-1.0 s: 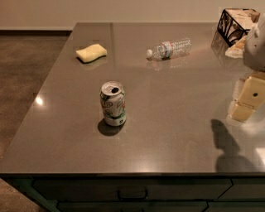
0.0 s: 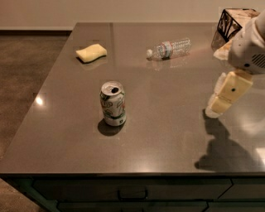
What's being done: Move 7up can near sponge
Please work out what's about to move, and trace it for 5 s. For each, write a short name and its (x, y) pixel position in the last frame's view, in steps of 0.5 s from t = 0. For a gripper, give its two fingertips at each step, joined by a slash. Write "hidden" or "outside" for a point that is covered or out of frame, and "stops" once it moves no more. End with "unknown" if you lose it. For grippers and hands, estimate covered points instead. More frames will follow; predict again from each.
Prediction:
7up can: (113, 104) (113, 104) (113, 104) (113, 104) (113, 104) (113, 104) (113, 102) (114, 97) (116, 84) (112, 62) (106, 48)
robot gripper: (211, 114)/(215, 55) (184, 115)/(193, 58) (154, 117)/(164, 61) (138, 119)/(147, 64) (122, 121)/(129, 67) (114, 121)/(120, 72) (110, 113)/(115, 79) (109, 102)/(113, 78) (111, 88)/(115, 65) (108, 65)/(112, 44) (100, 50)/(106, 32)

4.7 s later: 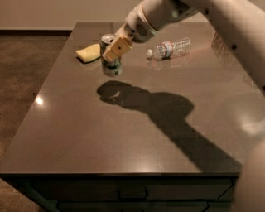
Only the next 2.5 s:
7up can: (111, 55) (104, 45) (100, 43) (99, 46) (100, 49) (100, 49)
robot gripper: (106, 58)/(111, 37) (97, 47)/(104, 29) (93, 44)/(100, 28) (91, 46)/(98, 31) (92, 50)/(100, 34) (92, 50)/(99, 34)

